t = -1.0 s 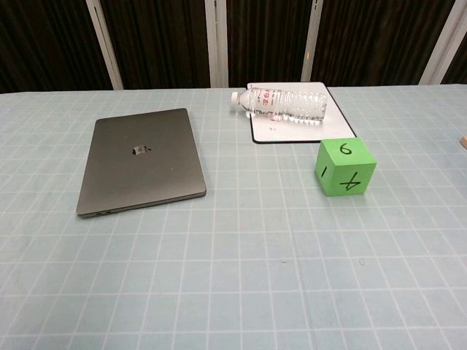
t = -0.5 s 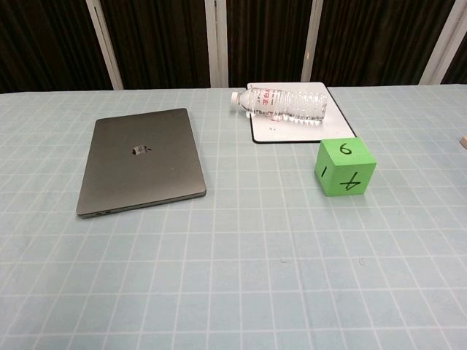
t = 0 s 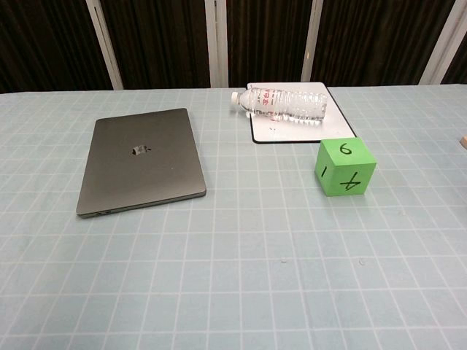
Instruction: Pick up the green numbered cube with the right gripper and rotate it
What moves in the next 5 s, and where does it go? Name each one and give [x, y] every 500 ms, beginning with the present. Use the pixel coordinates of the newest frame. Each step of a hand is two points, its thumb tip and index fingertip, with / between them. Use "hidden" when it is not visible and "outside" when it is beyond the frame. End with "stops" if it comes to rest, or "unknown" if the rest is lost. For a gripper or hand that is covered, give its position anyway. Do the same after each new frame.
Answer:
green numbered cube: [345, 166] [345, 166] [345, 166] [345, 166] [345, 166] [344, 166] [338, 168] [326, 171] [314, 178] [307, 182] [307, 191]
right robot hand: outside outside [466, 140]/[449, 137] [448, 144]/[409, 137] [421, 149]/[384, 140] [402, 151]/[367, 142] [387, 150]/[353, 141] [367, 151]/[334, 141] [344, 159]/[311, 148] [327, 163]/[293, 153] [324, 174]/[287, 164]

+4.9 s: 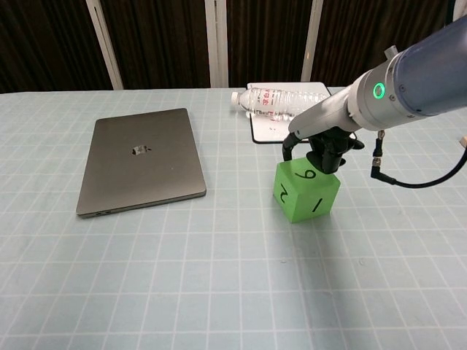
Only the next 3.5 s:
green numbered cube: [306, 189] [308, 198] [314, 208] [319, 211] stops
right robot hand: [323, 171]/[287, 160] [324, 186]/[284, 177] [332, 206]/[285, 198] [341, 222]/[292, 214] [319, 183]/[255, 152] outside outside outside

